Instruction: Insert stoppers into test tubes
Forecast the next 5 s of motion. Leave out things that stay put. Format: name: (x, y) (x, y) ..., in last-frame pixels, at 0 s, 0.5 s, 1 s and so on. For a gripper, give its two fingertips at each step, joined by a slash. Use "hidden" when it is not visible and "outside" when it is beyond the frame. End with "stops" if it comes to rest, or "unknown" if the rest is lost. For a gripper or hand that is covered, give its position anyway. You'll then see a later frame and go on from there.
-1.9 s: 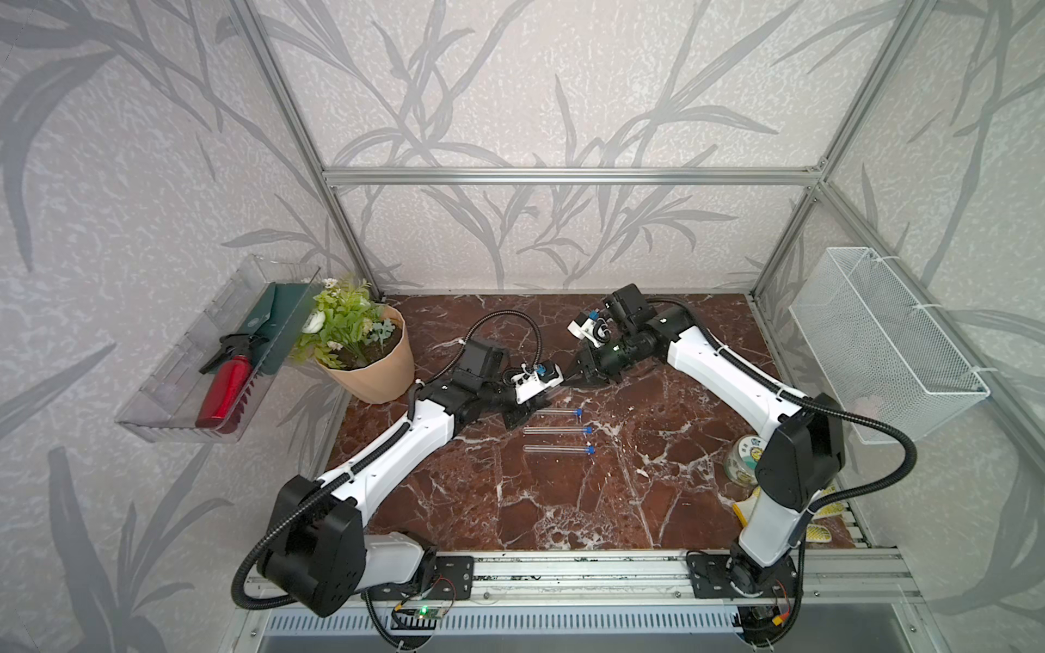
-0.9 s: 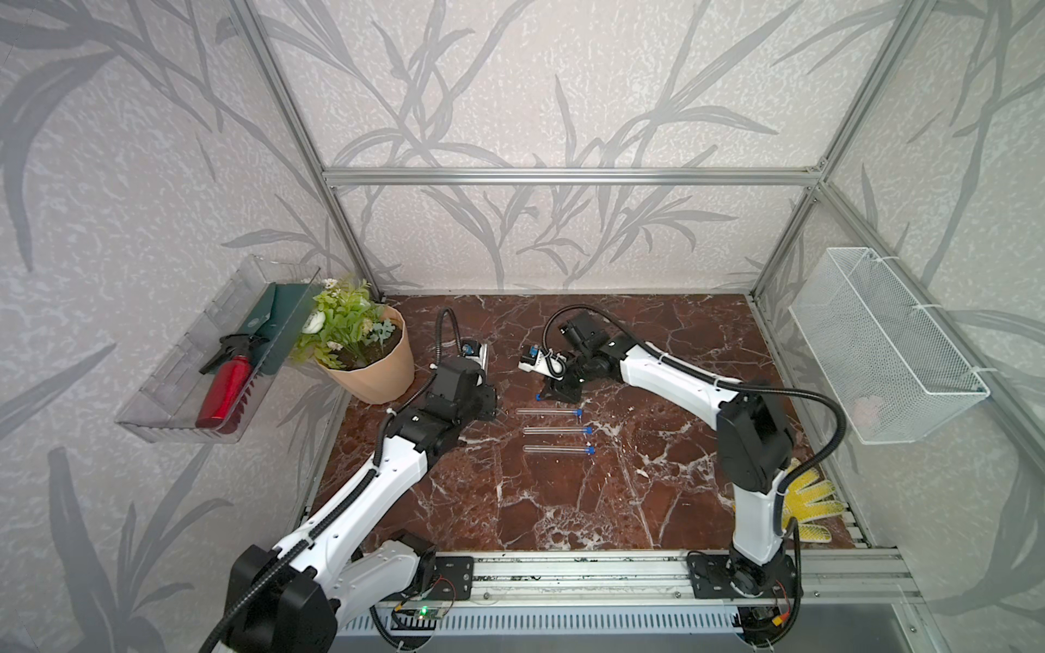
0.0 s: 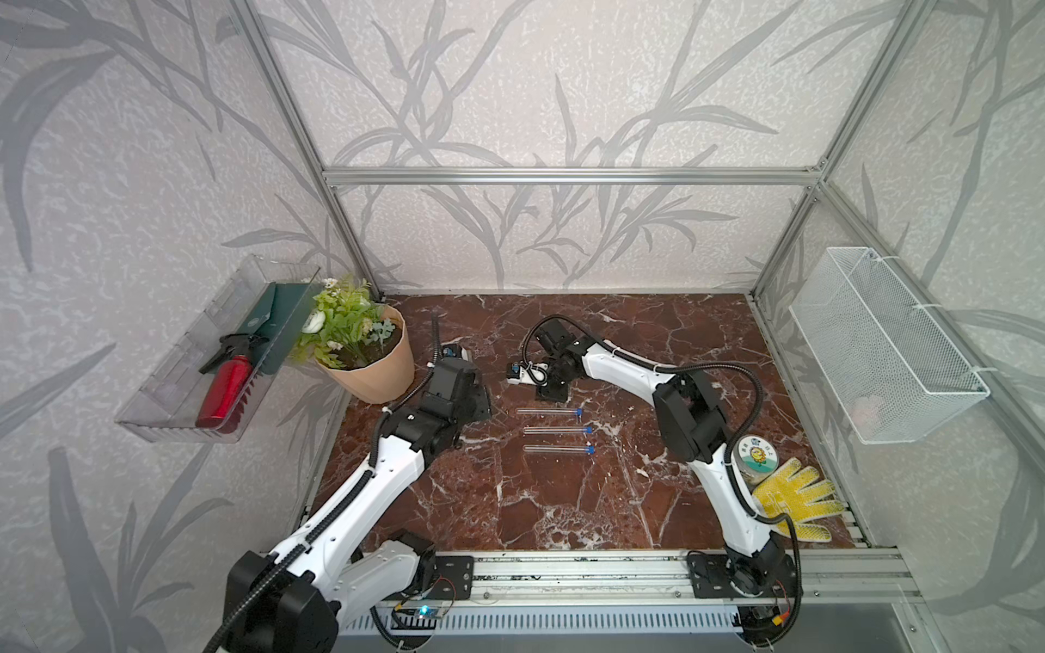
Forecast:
right gripper: (537, 393)/(545, 400) (542, 395)/(550, 401) (561, 399)/(569, 406) (581, 404)/(588, 410) (621, 440)/(628, 447) (625, 448)/(633, 455) (628, 443)/(638, 452) (638, 433)/(648, 443) (627, 455)/(637, 464) stops

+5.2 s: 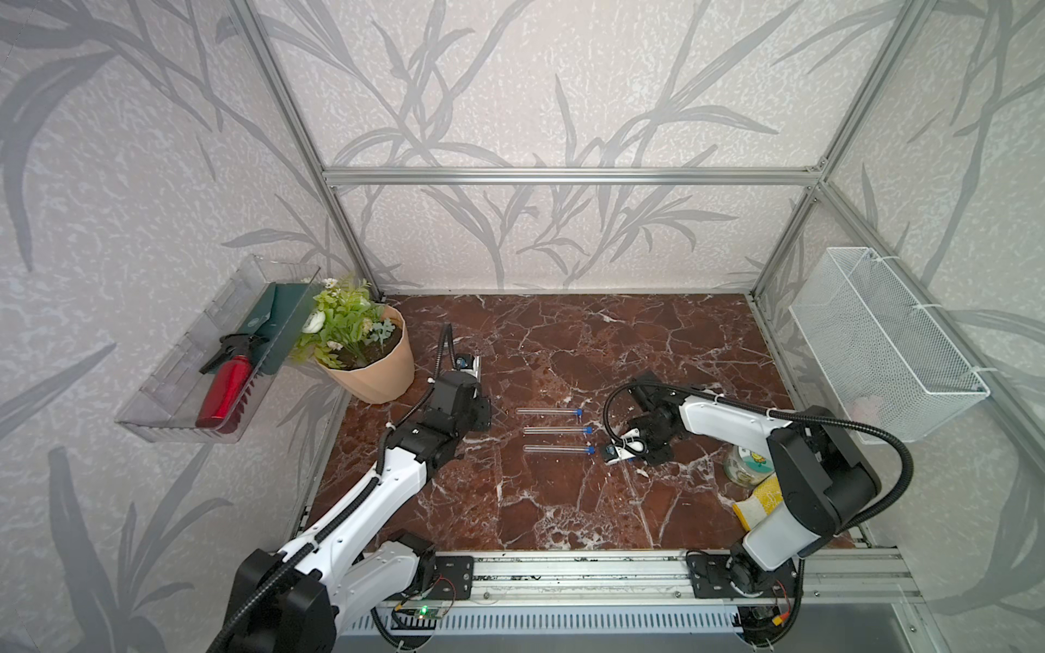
clear test tube: (477, 384) (475, 385) (488, 403) (521, 433) (540, 444) (542, 448) (541, 449) (537, 449) (538, 450) (542, 449) (554, 456)
blue stopper: hidden hidden (622, 442) (611, 446) (593, 447) (583, 445) (578, 447) (575, 448) (574, 449) (579, 449) (593, 457)
left gripper: (480, 395)/(469, 395) (478, 398)/(467, 398) (488, 415)/(478, 408) (517, 440)/(512, 431) (534, 449)/(534, 439) (536, 453)/(536, 443) (536, 454)/(536, 444) (534, 454)/(534, 444) (533, 455)/(533, 445) (535, 454)/(535, 445) (543, 460)/(543, 451)
right gripper: (625, 454)/(635, 460) (625, 451)/(633, 457) (622, 439)/(627, 447) (611, 441)/(616, 450) (593, 442)/(596, 452) (584, 440)/(588, 449) (579, 442)/(583, 450) (576, 443)/(580, 451) (575, 444)/(580, 450) (576, 442)/(583, 448) (580, 416)/(591, 426)

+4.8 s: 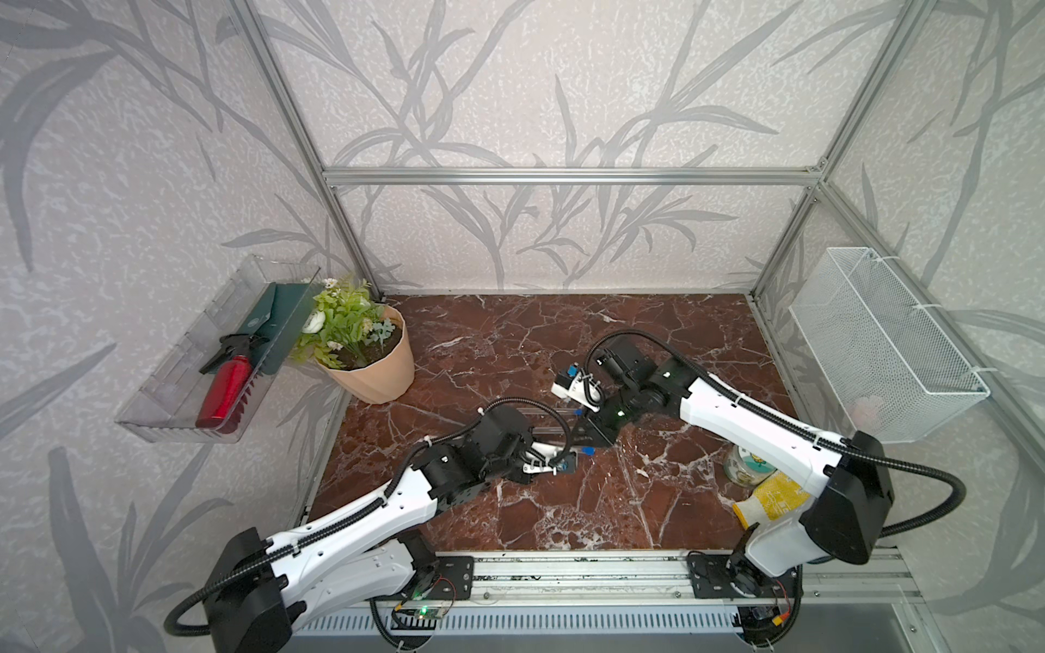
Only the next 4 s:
clear test tube: (547, 452) (568, 464) (565, 446) (554, 467) stops
blue stopper: (586, 452) (606, 467) (593, 428) (586, 466) (589, 473) stops
left gripper: (539, 457)/(539, 447) (550, 467)/(552, 457) (558, 457)/(552, 447) (541, 473)/(540, 464) (541, 479)/(541, 468) (545, 481)/(545, 467) (518, 454)/(513, 444) (483, 419)/(473, 415) (455, 391)/(440, 391)
right gripper: (576, 438)/(586, 444) (586, 374)/(601, 390) (611, 385)/(622, 398) (624, 391)/(634, 404) (630, 394)/(639, 407) (633, 398)/(643, 411) (647, 399)/(656, 411) (664, 401)/(673, 410) (675, 401)/(684, 409)

